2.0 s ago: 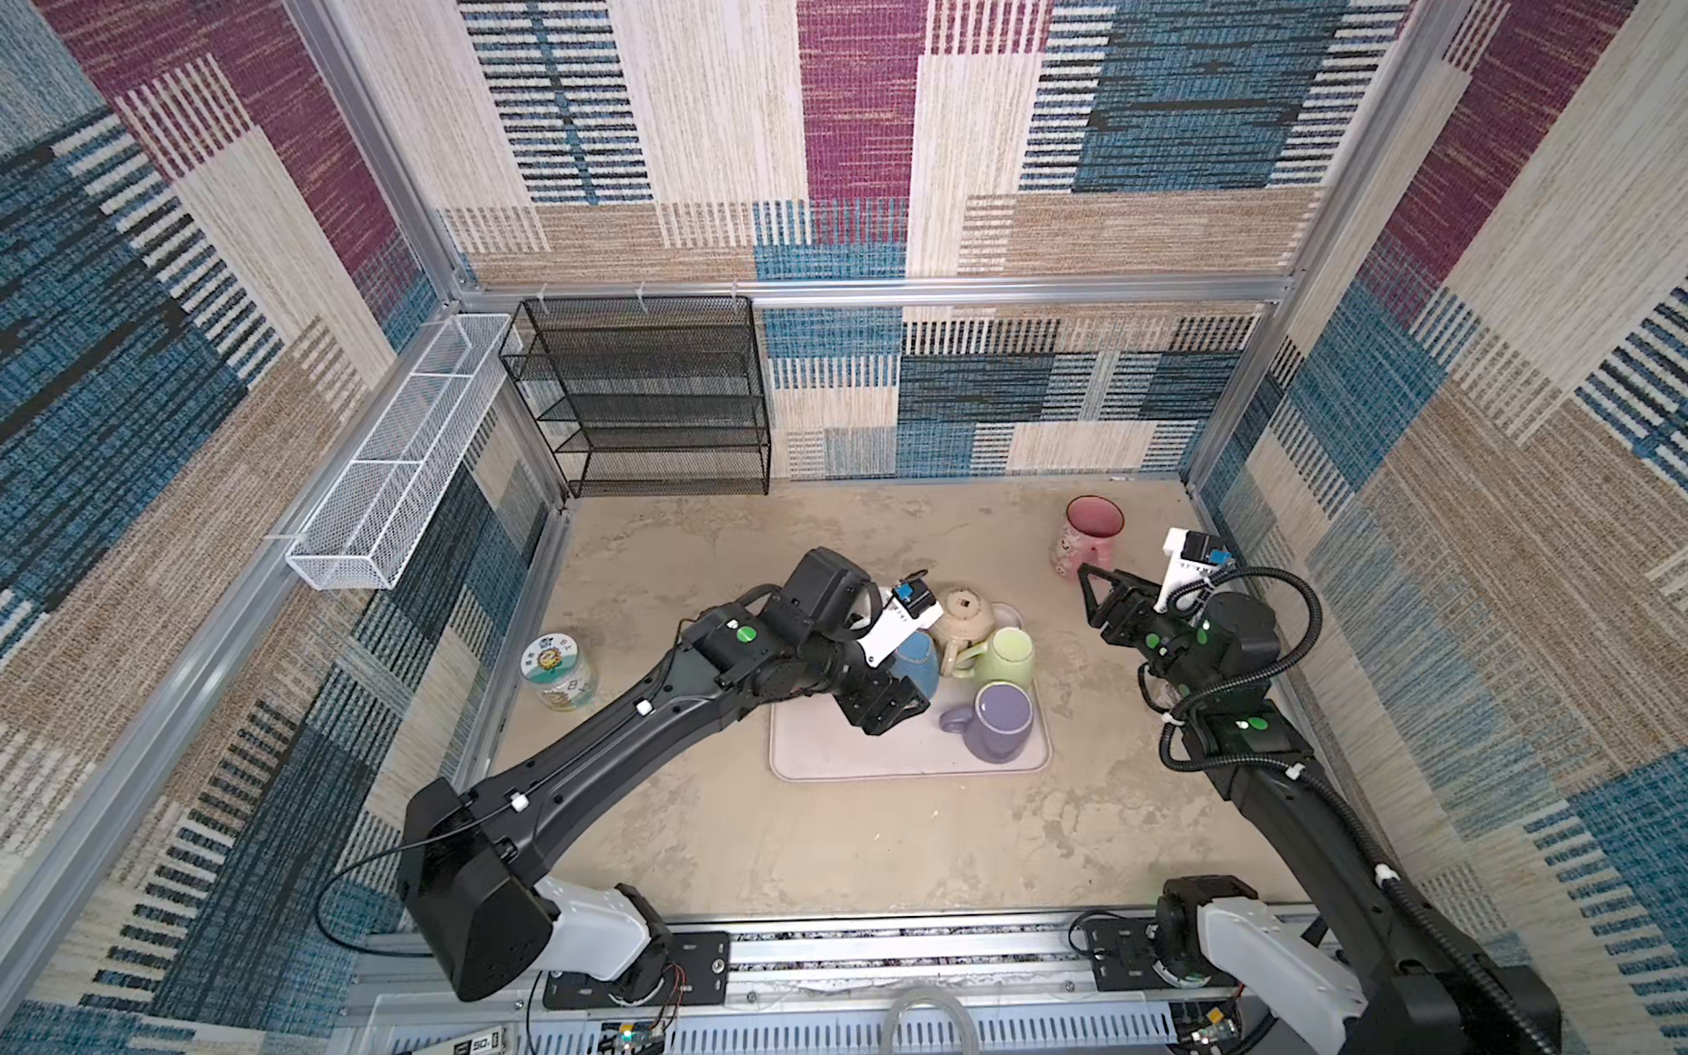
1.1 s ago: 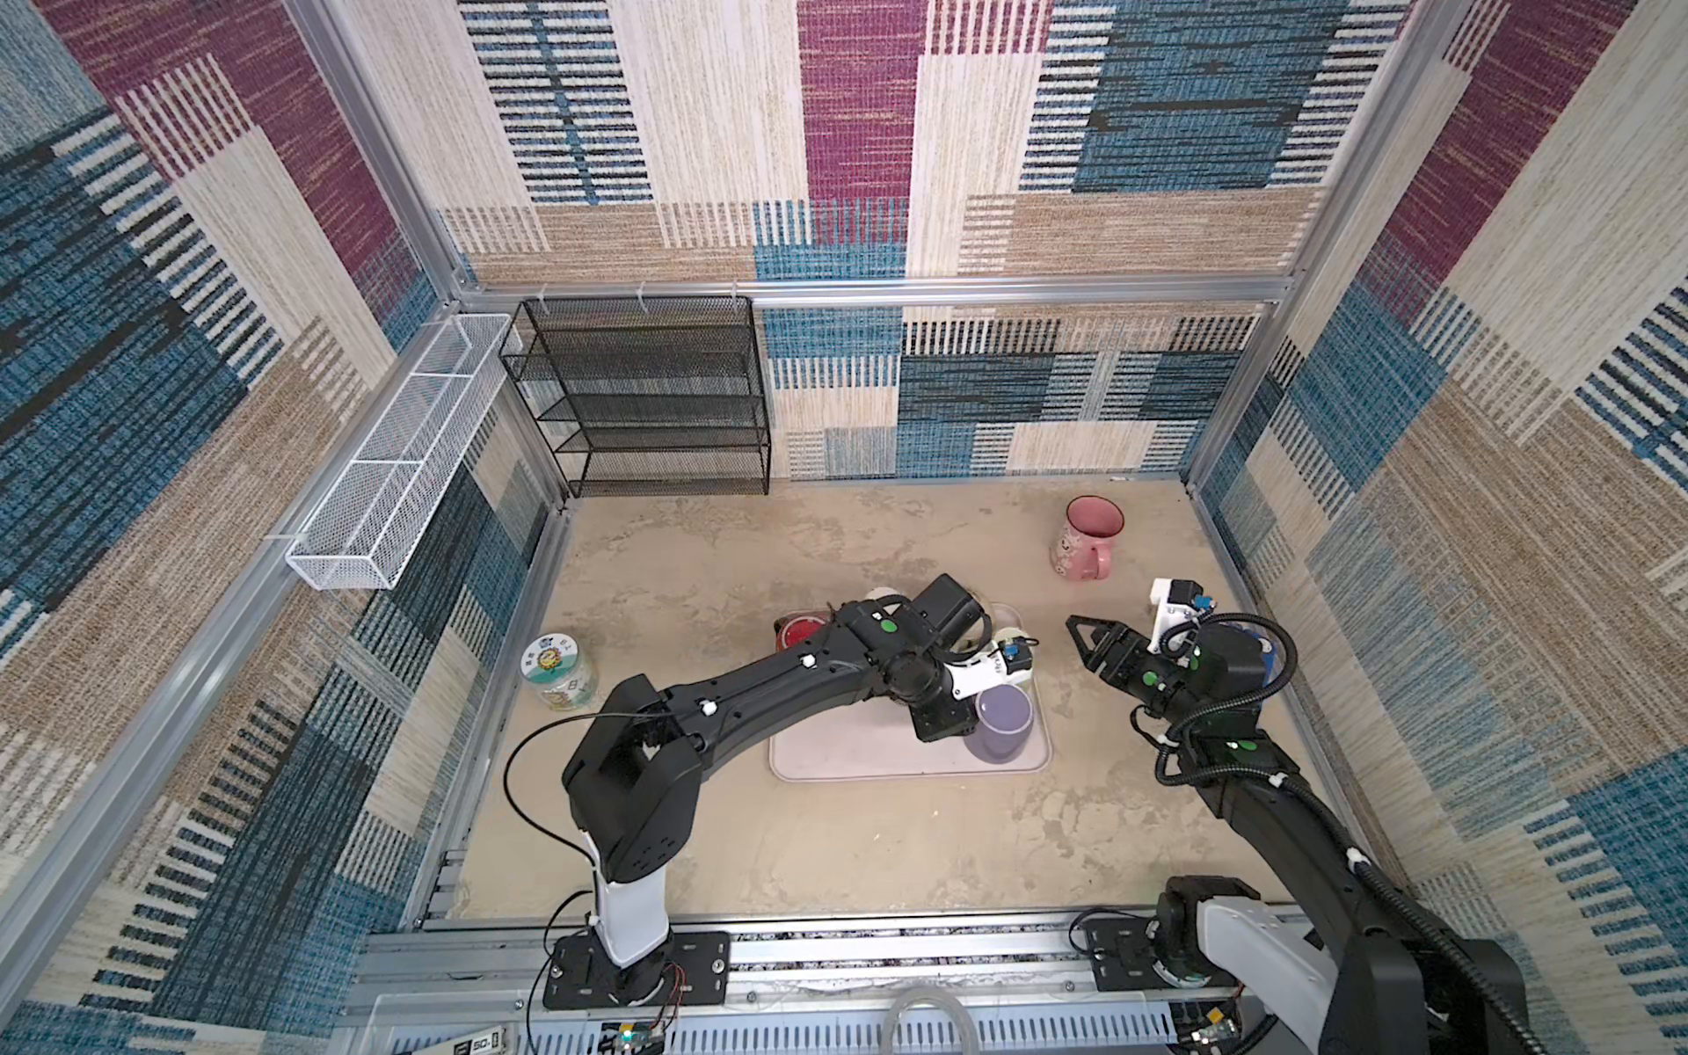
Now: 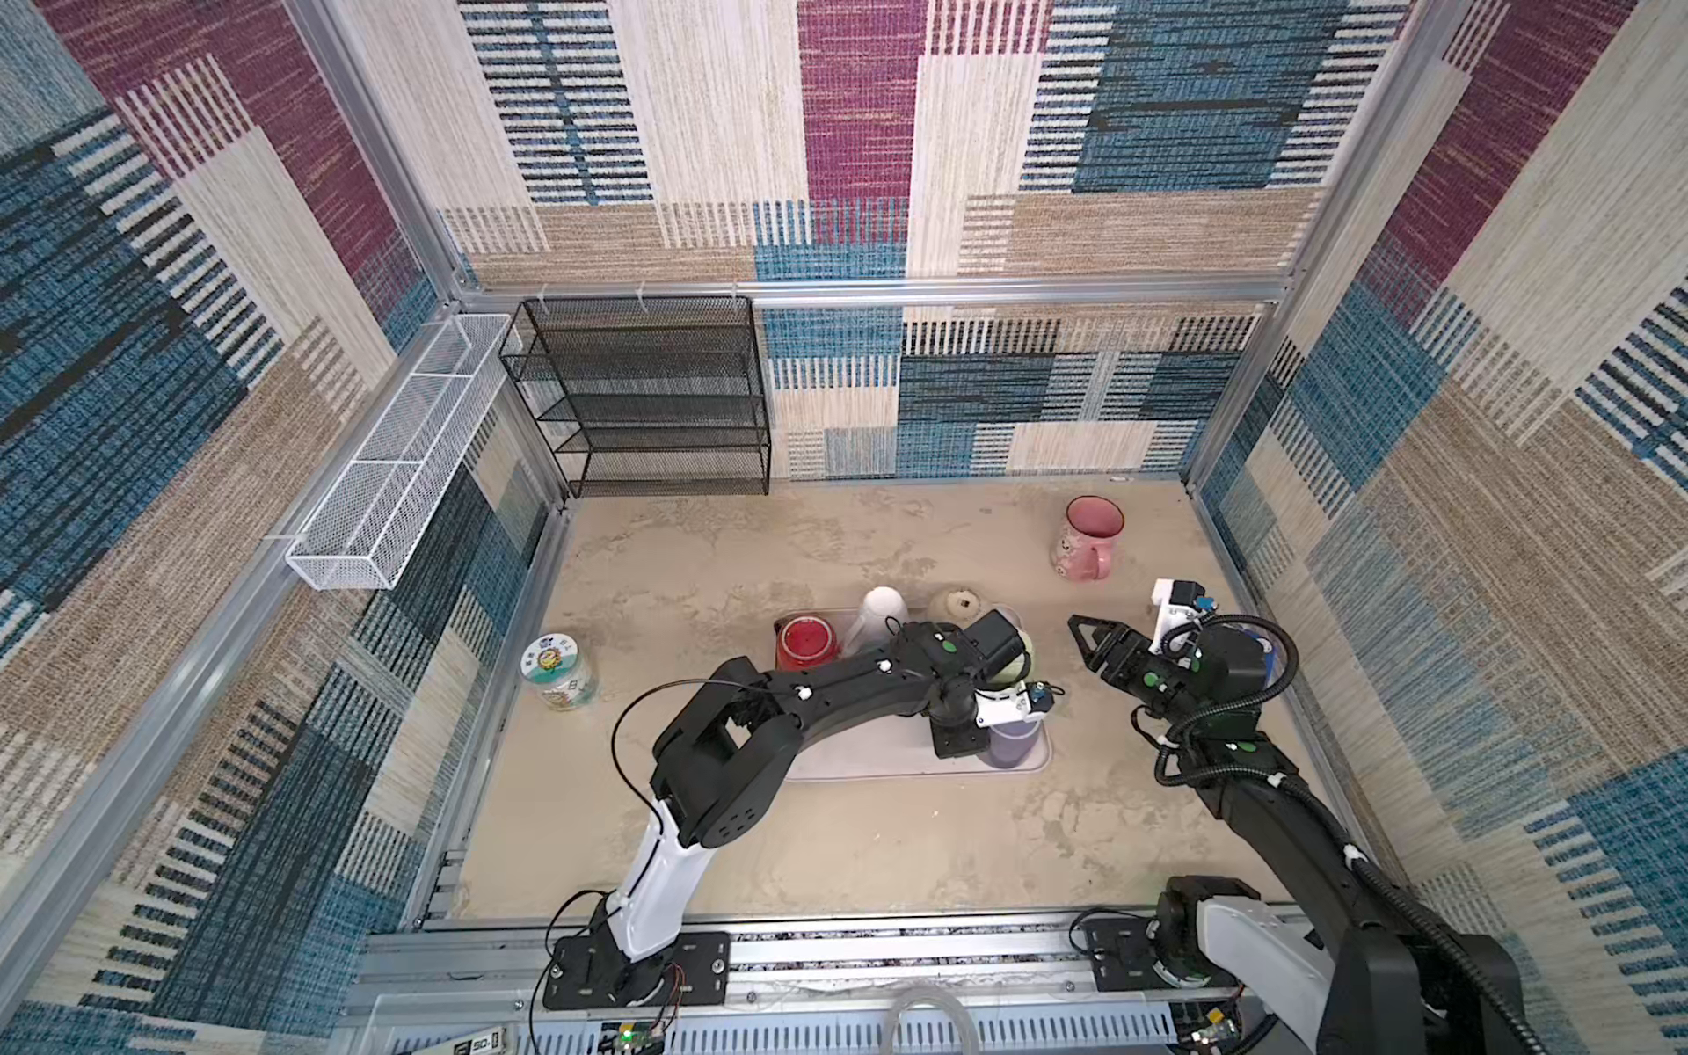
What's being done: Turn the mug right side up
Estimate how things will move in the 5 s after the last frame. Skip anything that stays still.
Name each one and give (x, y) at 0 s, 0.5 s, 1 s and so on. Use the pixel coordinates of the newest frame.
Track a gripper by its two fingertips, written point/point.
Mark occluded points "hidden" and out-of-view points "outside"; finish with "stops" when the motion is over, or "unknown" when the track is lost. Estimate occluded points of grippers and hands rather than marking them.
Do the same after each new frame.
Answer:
purple mug: (1005, 731) (1007, 733) (1008, 733) (991, 732) (976, 731) (976, 728) (976, 724) (976, 715) (955, 670) (920, 609) (910, 572)
robot's left gripper: (965, 726)/(970, 749) (964, 731)/(966, 743) (964, 730)/(966, 740) (948, 737)/(951, 747) (933, 735)/(937, 744) (934, 726)/(941, 744) (936, 727)/(940, 736) (936, 718)/(940, 728) (924, 695)/(930, 704) (897, 644)/(904, 650) (896, 611)/(901, 615)
robot's right gripper: (1072, 619)/(1095, 632) (1072, 622)/(1094, 635) (1072, 622)/(1094, 635) (1069, 623)/(1091, 634) (1068, 623)/(1090, 634) (1068, 624)/(1090, 635) (1068, 625)/(1090, 636) (1067, 625)/(1089, 635) (1059, 625)/(1079, 633) (1026, 635)/(1039, 630) (994, 660)/(994, 636)

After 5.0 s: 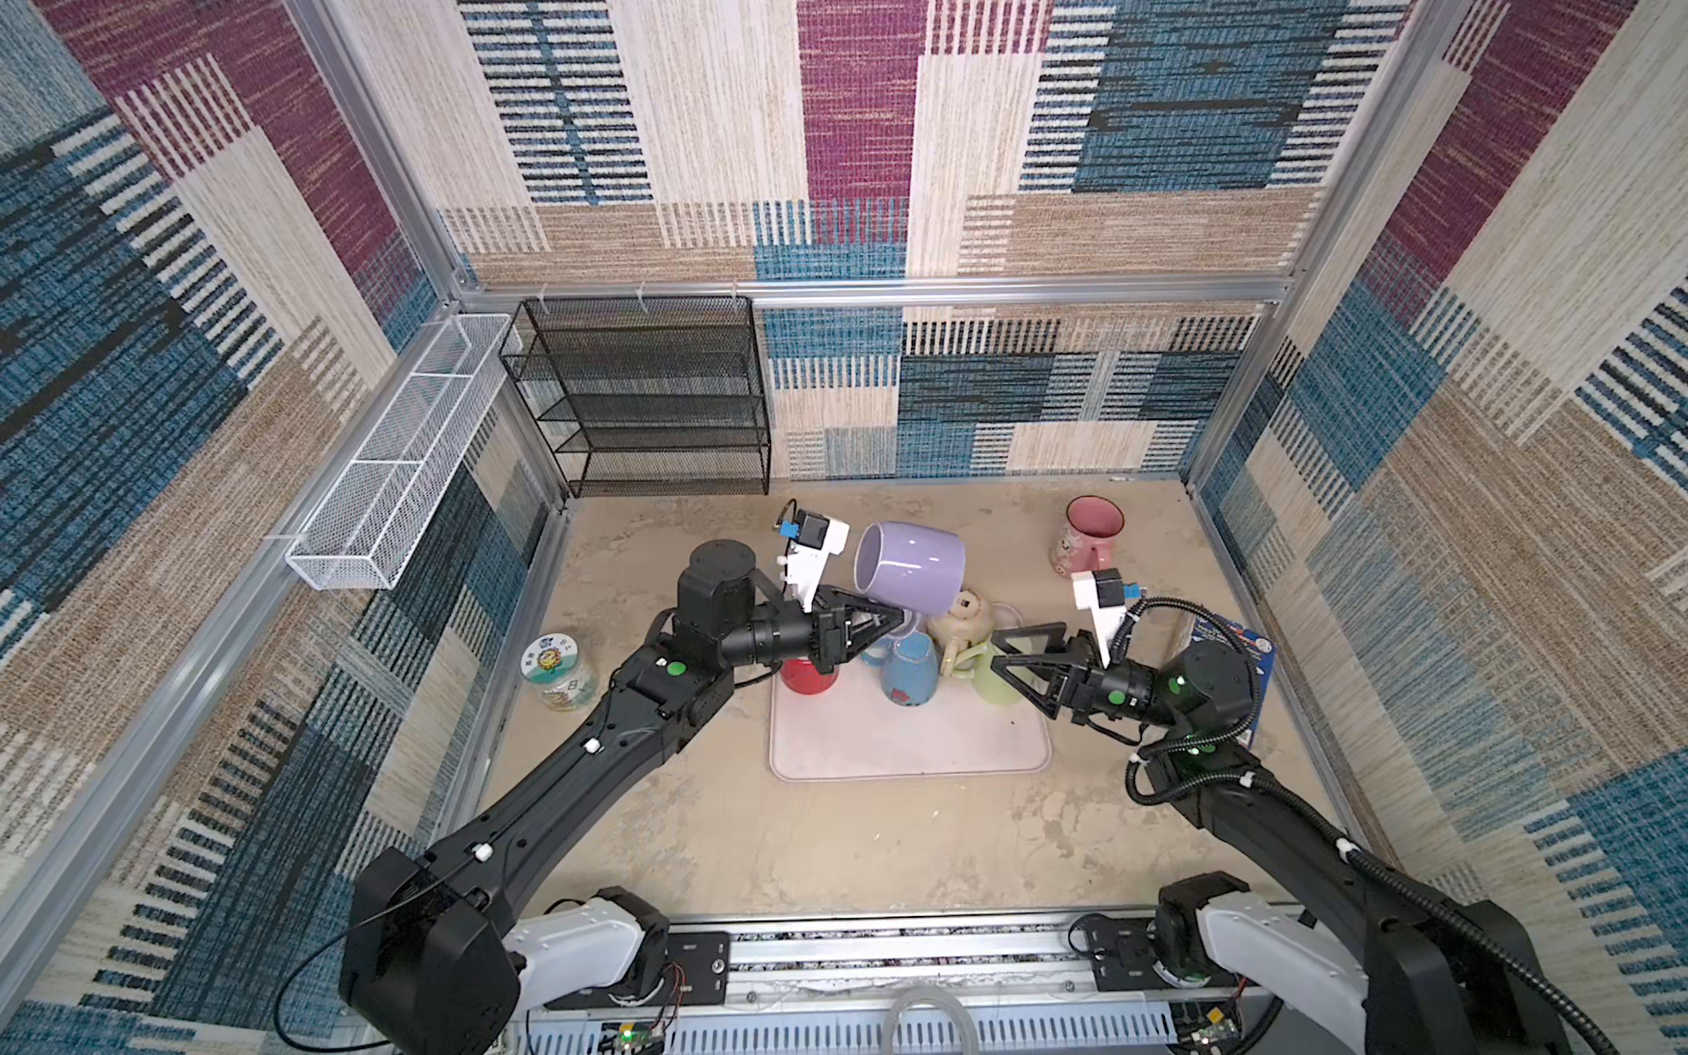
purple mug: (910, 572) (918, 543) (923, 531) (926, 522) (924, 518) (925, 527) (927, 544) (928, 556) stops
robot's left gripper: (896, 611)/(901, 615) (910, 584)/(914, 588) (916, 572)/(919, 576) (921, 567)/(924, 571) (925, 562)/(927, 566) (926, 570)/(928, 574) (930, 612)/(933, 619) (922, 610)/(929, 622) (917, 605)/(921, 613) stops
robot's right gripper: (994, 660)/(994, 636) (971, 623)/(965, 596) (944, 589)/(940, 570) (935, 578)/(932, 565) (932, 570)/(930, 565) (935, 577)/(933, 573) (942, 604)/(942, 599) (941, 606)/(941, 601) (939, 617)/(938, 612) (937, 612)/(935, 606) (928, 609)/(925, 597)

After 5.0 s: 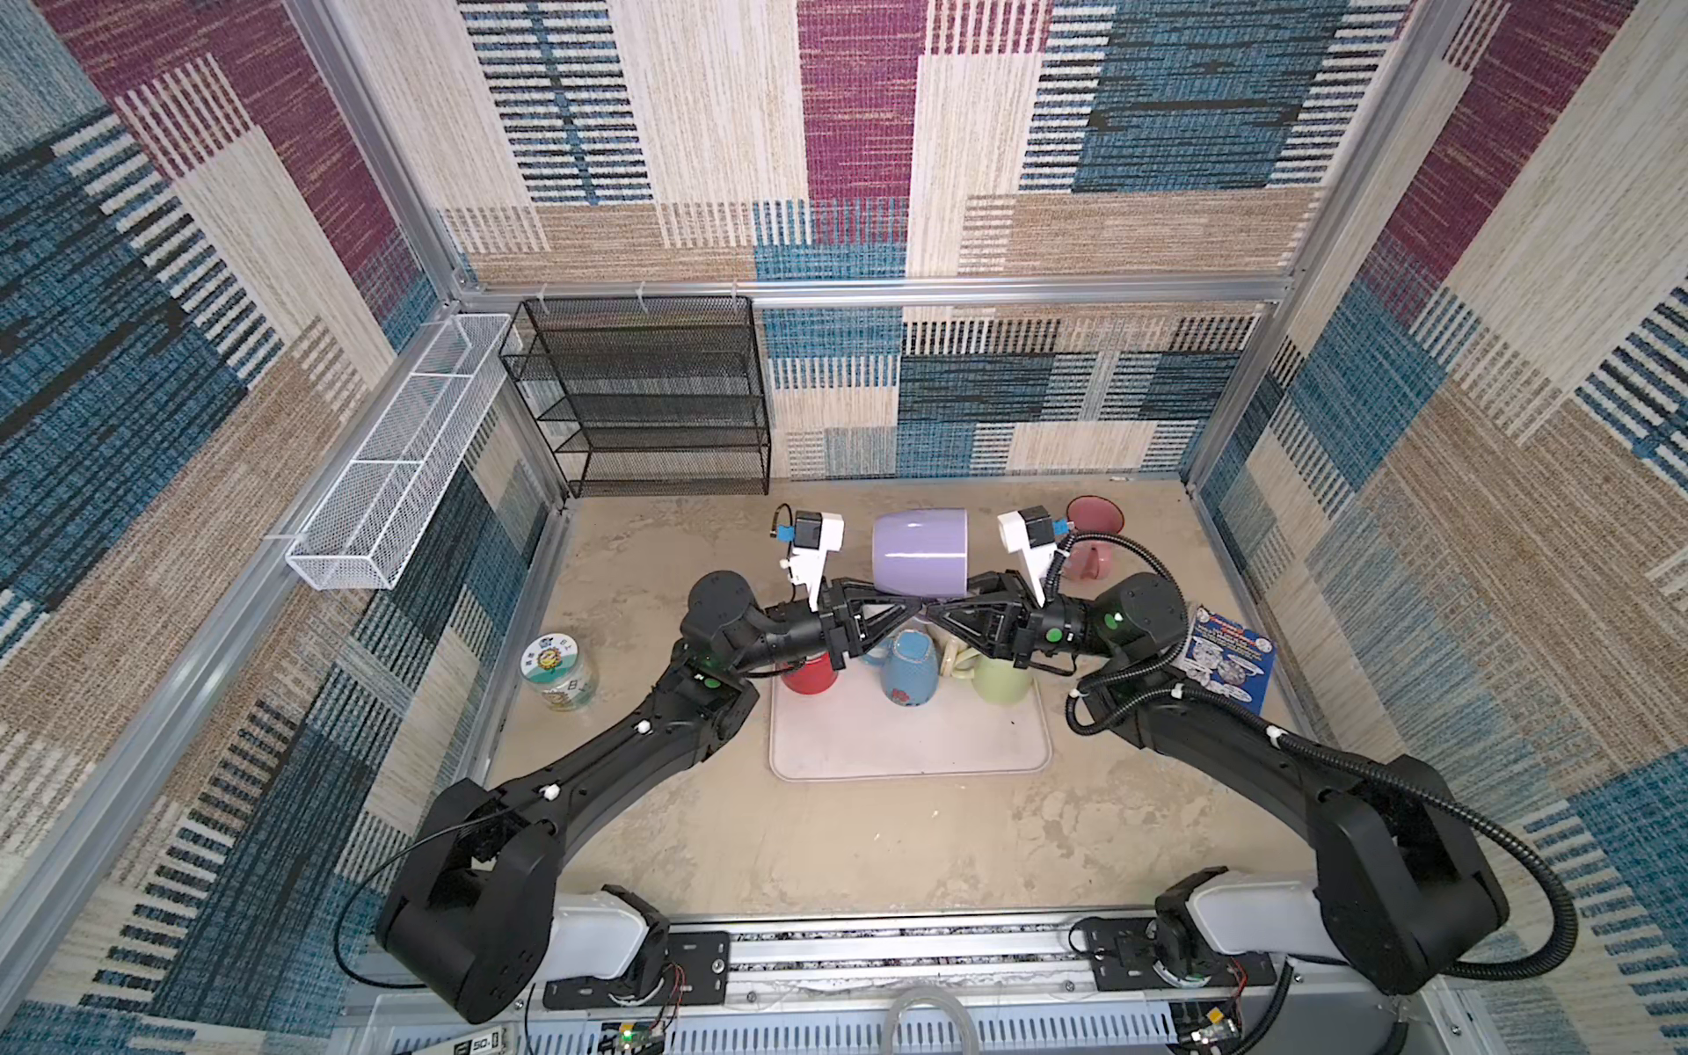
purple mug: (920, 559) (918, 554) (927, 533) (940, 510) (969, 500) (1002, 503) (1019, 523) (1022, 540) stops
robot's left gripper: (917, 599)/(920, 603) (917, 595)/(920, 600) (898, 596)/(917, 619) (810, 583)/(864, 597) (743, 610)/(810, 619) (694, 631)/(772, 639) (688, 641)/(764, 647) (702, 650)/(776, 655) (707, 652)/(780, 658) (719, 655)/(789, 663) (727, 657)/(793, 665)
robot's right gripper: (928, 609)/(925, 597) (928, 598)/(927, 593) (939, 592)/(939, 587) (939, 550)/(944, 548) (965, 524)/(973, 524) (1005, 531)/(1014, 532) (1017, 552)/(1026, 552) (1021, 565)/(1029, 566) (1027, 572)/(1036, 572) (1020, 572)/(1041, 573) (1018, 557)/(1053, 558)

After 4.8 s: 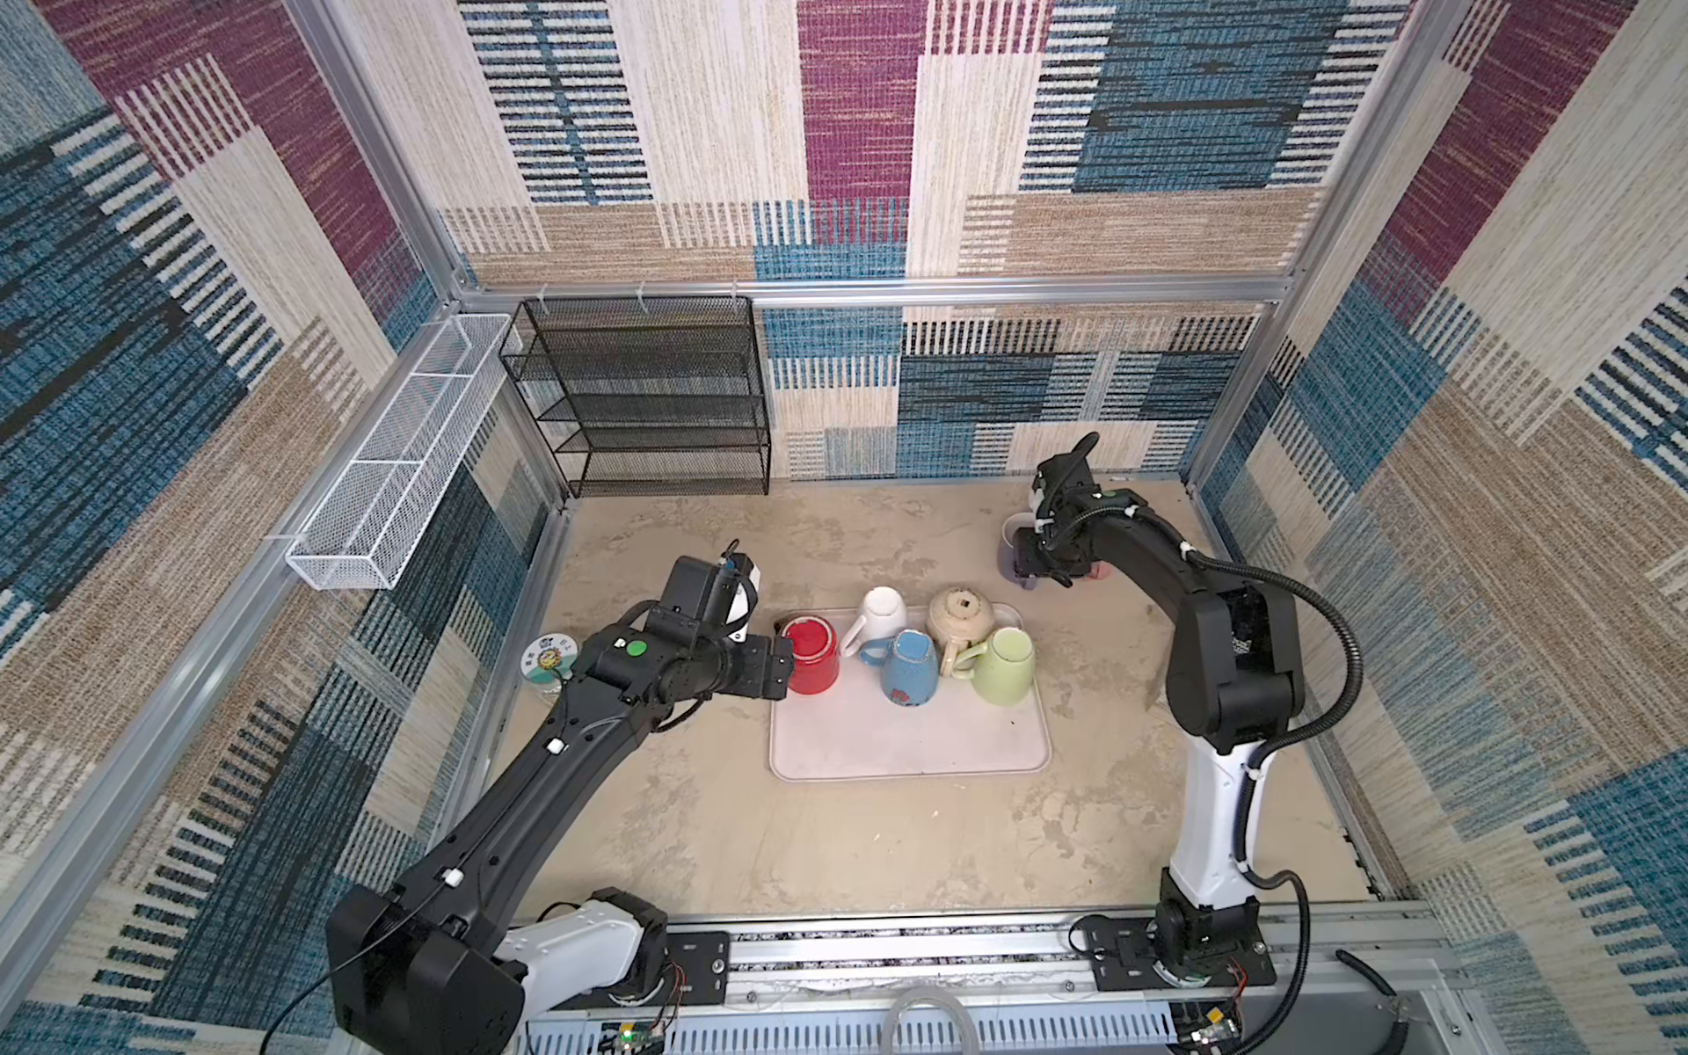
robot's left gripper: (724, 656)/(791, 664) (732, 658)/(795, 666) (761, 648)/(820, 660) (788, 637)/(844, 654) (791, 640)/(846, 657) (788, 647)/(844, 665) (791, 655)/(846, 675) (838, 637)/(877, 660) (905, 638)/(932, 667) (963, 631)/(982, 658) (982, 645)/(997, 671)
robot's right gripper: (1017, 565)/(1049, 566) (1020, 541)/(1058, 542) (983, 577)/(1022, 573) (962, 606)/(998, 600) (959, 620)/(991, 614) (946, 644)/(972, 637) (947, 663)/(971, 655) (972, 647)/(1000, 641) (1044, 638)/(1065, 645) (1065, 644)/(1078, 658) (1067, 645)/(1079, 657)

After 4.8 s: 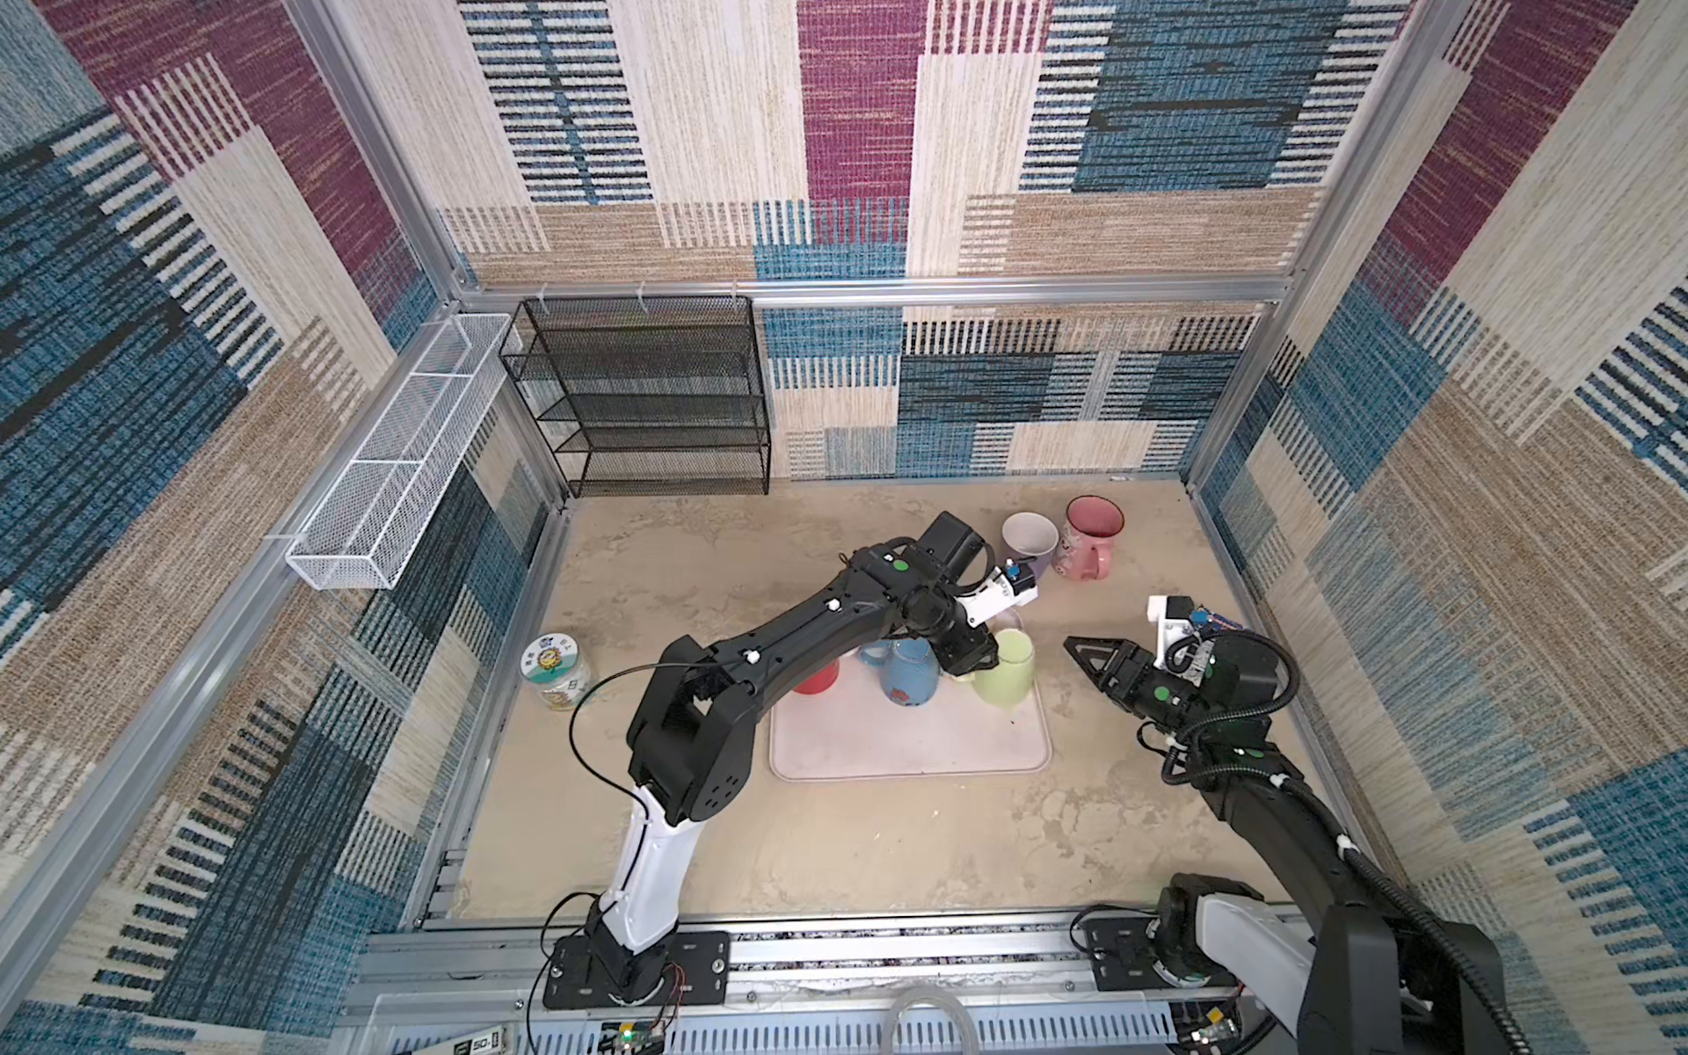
light green mug: (1000, 665) (1002, 674) (1005, 683) (1005, 678) (1005, 673) (1003, 667) (1002, 650) (978, 629) (920, 593) (915, 559) (920, 535)
robot's left gripper: (979, 639)/(995, 665) (986, 659)/(997, 680) (982, 677)/(991, 694) (979, 679)/(988, 692) (981, 679)/(987, 687) (977, 672)/(983, 681) (975, 654)/(981, 662) (945, 637)/(953, 645) (892, 616)/(901, 620) (890, 588)/(896, 591) (897, 570)/(901, 572)
robot's right gripper: (1067, 641)/(1080, 654) (1067, 644)/(1080, 656) (1067, 646)/(1080, 659) (1067, 647)/(1080, 659) (1067, 647)/(1080, 659) (1068, 647)/(1081, 658) (1068, 647)/(1081, 657) (1068, 646)/(1083, 653) (1033, 655)/(1042, 648) (990, 657)/(988, 629) (971, 609)/(965, 588)

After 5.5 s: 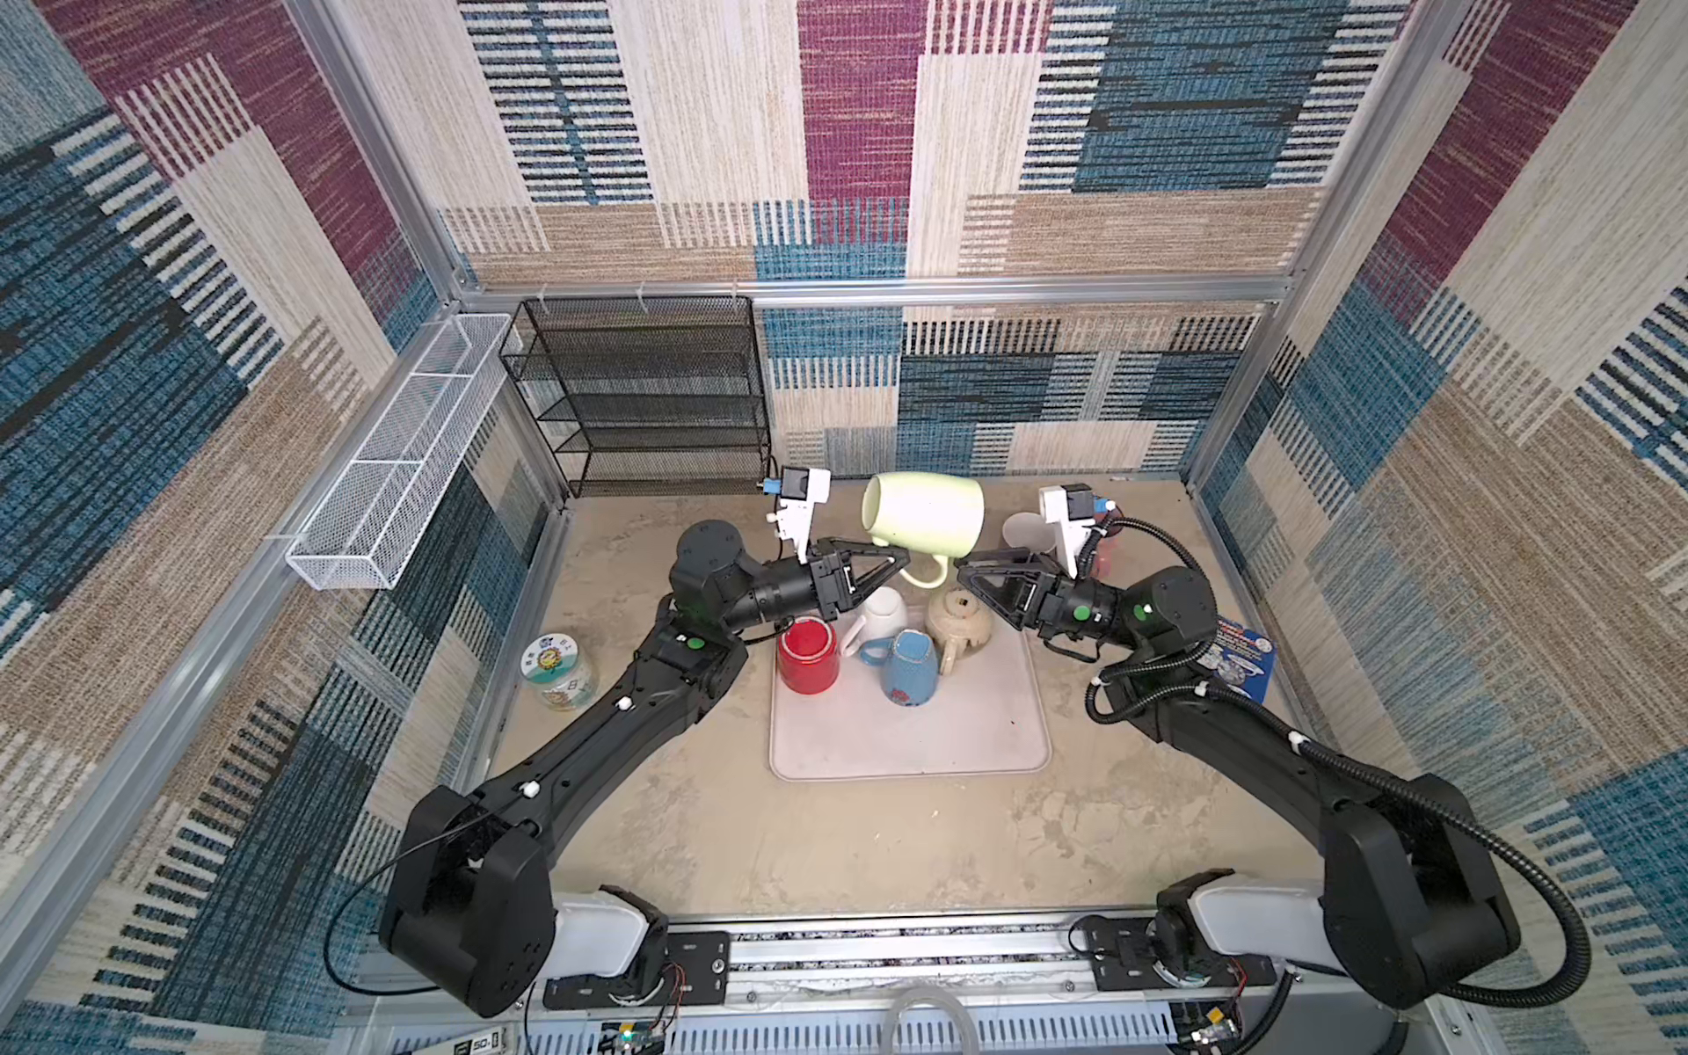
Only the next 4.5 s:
light green mug: (923, 517) (928, 508) (927, 505) (928, 503) (933, 501) (934, 505) (940, 504) (943, 493) (953, 493) (963, 485)
robot's left gripper: (906, 554)/(909, 557) (912, 545)/(915, 548) (915, 543)/(917, 546) (916, 547)/(918, 550) (924, 545)/(926, 549) (925, 552)/(927, 556) (907, 564)/(928, 580) (833, 583)/(884, 600) (743, 637)/(814, 649) (716, 649)/(791, 663)
robot's right gripper: (959, 574)/(955, 562) (953, 567)/(947, 553) (949, 560)/(944, 550) (944, 554)/(939, 547) (936, 552)/(932, 547) (937, 555)/(935, 552) (946, 555)/(945, 551) (947, 532)/(950, 530) (955, 533)/(962, 532) (963, 521)/(971, 521)

